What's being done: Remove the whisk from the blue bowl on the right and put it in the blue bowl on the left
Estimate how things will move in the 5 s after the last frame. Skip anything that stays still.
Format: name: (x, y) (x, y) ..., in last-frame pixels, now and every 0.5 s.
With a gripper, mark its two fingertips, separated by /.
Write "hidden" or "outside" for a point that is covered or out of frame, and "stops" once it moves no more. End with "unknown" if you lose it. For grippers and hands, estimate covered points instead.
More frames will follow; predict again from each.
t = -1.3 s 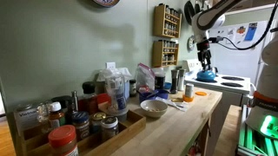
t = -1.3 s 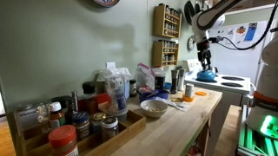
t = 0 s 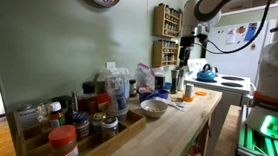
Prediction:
small whisk: (162, 92) (162, 92) (162, 92) (162, 92) (162, 92) (160, 93) (158, 89) (159, 82) (159, 83) (158, 85) (150, 92)
gripper: (185, 66)/(182, 67) (174, 75)/(169, 77) (172, 74)/(167, 77) (167, 83)/(163, 87) (163, 93)/(161, 95) (161, 97)/(160, 97) (158, 89)/(157, 90) (159, 84)/(159, 85) (159, 87)/(159, 88) (157, 89)/(157, 90) (149, 94)/(149, 94)

